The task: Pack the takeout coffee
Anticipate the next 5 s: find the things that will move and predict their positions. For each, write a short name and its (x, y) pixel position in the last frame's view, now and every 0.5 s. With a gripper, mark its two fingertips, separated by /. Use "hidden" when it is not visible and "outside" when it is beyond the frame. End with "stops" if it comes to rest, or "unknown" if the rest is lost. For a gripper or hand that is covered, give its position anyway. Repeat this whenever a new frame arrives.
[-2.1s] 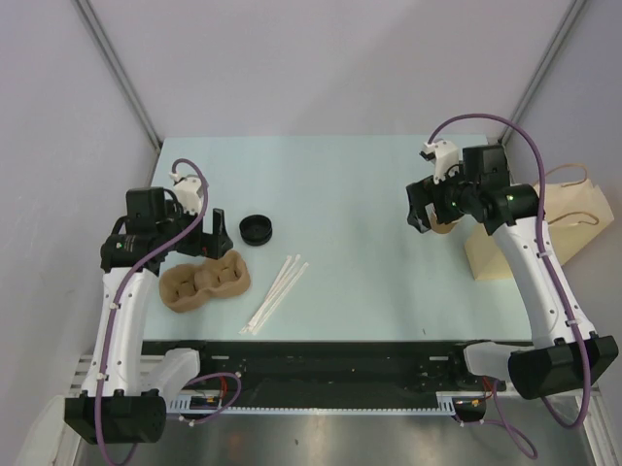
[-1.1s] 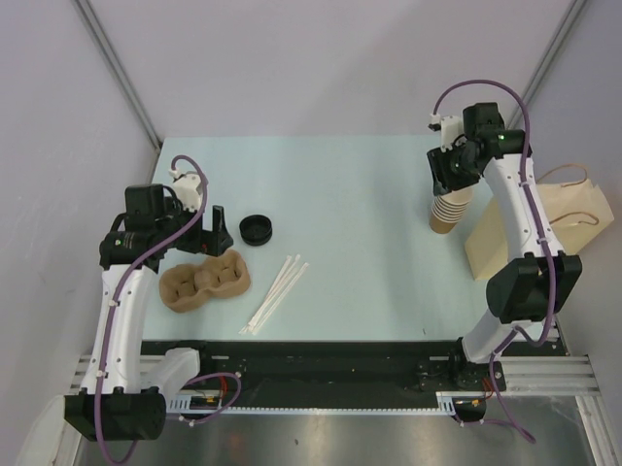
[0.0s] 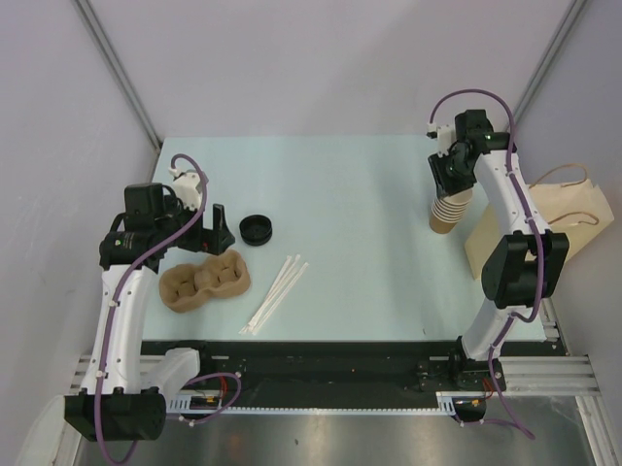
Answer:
brown paper cup: (451, 201) (454, 201) (457, 196) (454, 186) (399, 198) (344, 248) hidden hidden hidden (317, 271) (317, 271)
robot's left gripper: (202, 231)/(233, 238) (203, 231)/(234, 238) (203, 231)/(234, 238) (203, 230)/(234, 237) (202, 227)/(233, 233) (200, 219)/(228, 219) (194, 204)/(223, 205) (188, 193)/(219, 196) (195, 201)/(224, 202) (226, 205)/(250, 221) (247, 211)/(264, 229)
robot's right gripper: (440, 197)/(448, 194) (445, 195)/(445, 195) (448, 190)/(448, 190) (451, 176)/(451, 176) (389, 211)/(389, 211) (330, 271)/(330, 271) (317, 278)/(317, 278) (313, 283)/(313, 283) (311, 295)/(314, 266) (338, 188)/(362, 165) (356, 189)/(374, 180)

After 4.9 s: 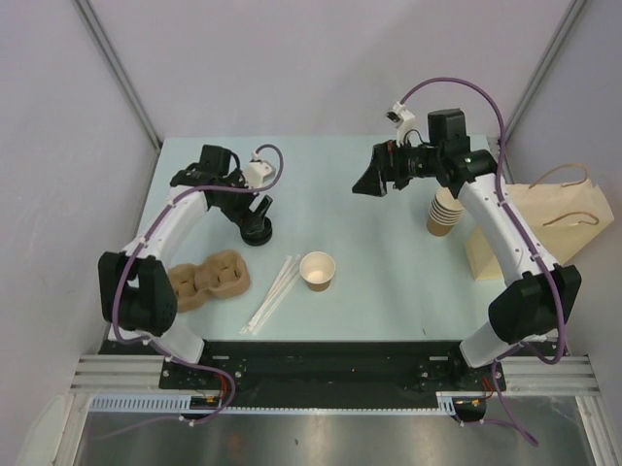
black cup lid: (256, 229) (256, 229) (256, 229) (256, 229) (252, 231) (248, 225) (275, 196) (300, 194) (301, 193) stops
robot's left gripper: (244, 210)/(262, 228) (258, 225)/(268, 236) (259, 229)/(266, 236) (260, 231)/(265, 236) (261, 238)/(262, 239) (258, 233)/(258, 233) (282, 211)/(282, 212) (298, 205)/(298, 206) (295, 200)/(294, 201) stops
robot's right gripper: (354, 189)/(372, 179) (350, 198)/(367, 188) (350, 199)/(367, 189) (350, 200)/(367, 189) (350, 201)/(367, 190) (350, 201)/(367, 190) (352, 196)/(369, 182) (357, 194)/(371, 176) (346, 195)/(355, 178) (323, 190)/(326, 180) (311, 189)/(314, 179)

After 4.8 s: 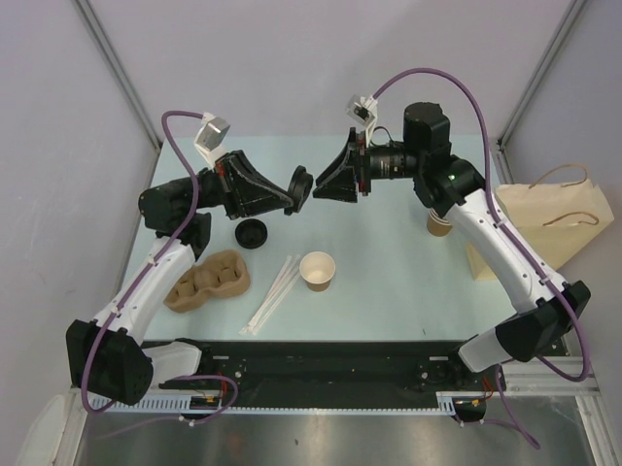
black cup lid: (300, 188) (299, 190) (299, 190) (307, 183) (311, 213) (319, 250) (324, 261) (320, 264) stops
robot's left gripper: (293, 199)/(293, 199) (293, 200)/(293, 200) (293, 199)/(293, 199) (298, 197)/(290, 210) (258, 178)/(273, 188) (258, 232)/(275, 235) (265, 254)/(278, 256) (277, 265)/(285, 266) (280, 267)/(288, 265) (289, 264)/(298, 262) (292, 268)/(301, 265)
robot's right gripper: (313, 192)/(316, 181) (309, 186)/(311, 179) (308, 184)/(308, 184) (317, 176)/(317, 176) (329, 197)/(329, 197) (334, 251)/(334, 251) (333, 248)/(333, 248) (328, 255)/(328, 255) (326, 253)/(326, 253) stops

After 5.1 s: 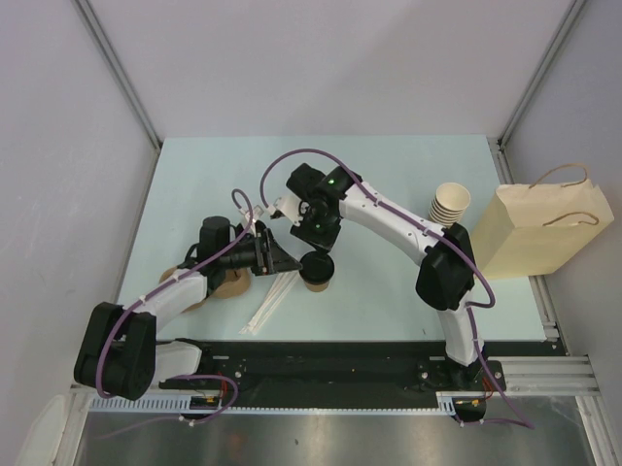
robot's left gripper: (292, 268)/(302, 265) (289, 265)/(298, 266) (308, 272)/(308, 272) (315, 266)/(315, 266) stops
robot's right gripper: (323, 254)/(325, 249) (323, 243)/(330, 230) (332, 238)/(334, 236) (325, 250)/(325, 250) (320, 264)/(320, 264) stops

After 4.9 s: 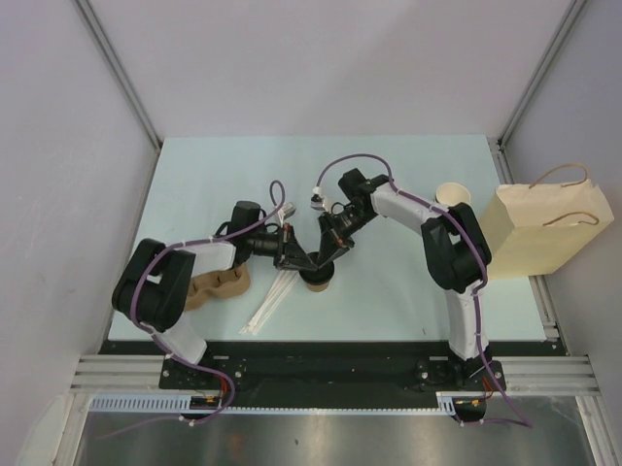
robot's left gripper: (317, 268)/(317, 268) (317, 255)/(317, 255) (318, 257)/(318, 257) (319, 257)/(319, 257) (320, 258)/(320, 258) (318, 249)/(318, 249) (315, 270)/(315, 270) (316, 271)/(316, 271) (317, 270)/(317, 270) (316, 268)/(316, 268) (304, 254)/(306, 255)

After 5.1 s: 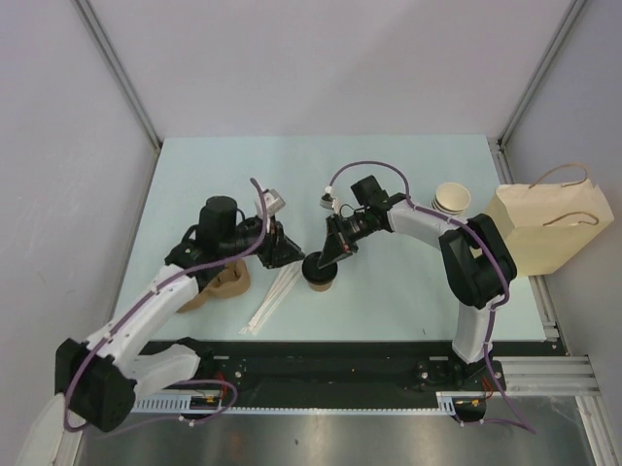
robot's left gripper: (301, 250)/(305, 255) (319, 268)/(322, 283) (327, 265)/(330, 275) (333, 273)/(334, 277) (341, 275)/(342, 279) (338, 277)/(339, 282) (337, 281)/(339, 286) (335, 272)/(338, 279) stops

